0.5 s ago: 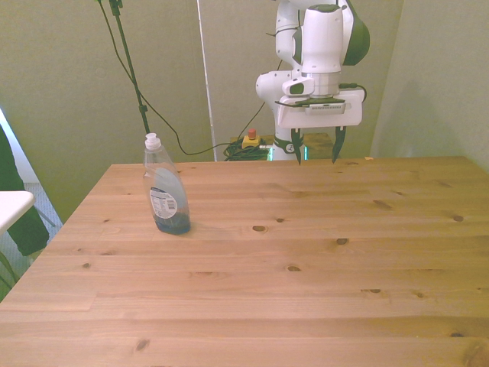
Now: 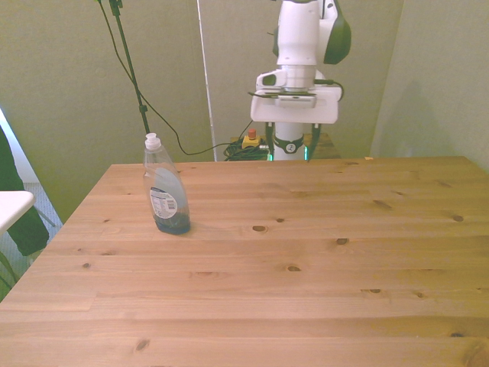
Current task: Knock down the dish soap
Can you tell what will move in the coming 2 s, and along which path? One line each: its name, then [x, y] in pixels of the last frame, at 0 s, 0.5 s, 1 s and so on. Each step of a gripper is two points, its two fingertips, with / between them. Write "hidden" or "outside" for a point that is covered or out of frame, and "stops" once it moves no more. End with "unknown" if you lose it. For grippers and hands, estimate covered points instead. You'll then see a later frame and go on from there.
gripper: [267, 156]/[298, 158] [206, 168]/[236, 174] [181, 174]/[201, 179] [180, 179]/[186, 181] [169, 176]/[169, 176]

